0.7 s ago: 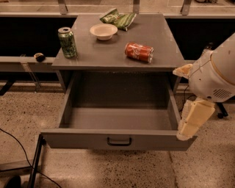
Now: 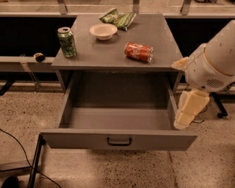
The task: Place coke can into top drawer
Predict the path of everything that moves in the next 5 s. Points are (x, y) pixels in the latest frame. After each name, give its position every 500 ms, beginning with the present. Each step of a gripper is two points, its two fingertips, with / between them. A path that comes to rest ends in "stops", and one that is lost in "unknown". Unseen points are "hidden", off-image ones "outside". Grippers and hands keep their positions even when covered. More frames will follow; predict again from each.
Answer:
red coke can: (139, 52) (140, 52) (140, 52) (140, 52) (140, 52) (139, 55) (135, 56) (127, 56) (121, 60) (119, 69) (116, 89)
robot gripper: (179, 126)/(173, 66) (172, 105)/(168, 53) (166, 84)/(164, 40) (155, 68)/(154, 32) (140, 69)/(141, 38) (137, 68)/(139, 48) (133, 67)/(135, 49) (124, 68)/(126, 48) (118, 72)/(119, 53) (116, 80)/(118, 61) (114, 99)/(116, 82)

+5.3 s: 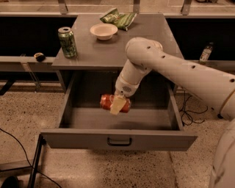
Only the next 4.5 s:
red coke can: (115, 104) (117, 105) (123, 109) (125, 111) (126, 113) (127, 114) (128, 114) (129, 114) (129, 119) (129, 118)
robot gripper: (113, 113)/(115, 97) (116, 115)/(117, 99) (120, 119)/(123, 103) (123, 120)/(125, 105) (124, 123)/(126, 108) (125, 123)/(127, 108) (126, 124)/(128, 108) (127, 124)/(129, 108) (125, 128)/(128, 101) (127, 129)/(130, 100)

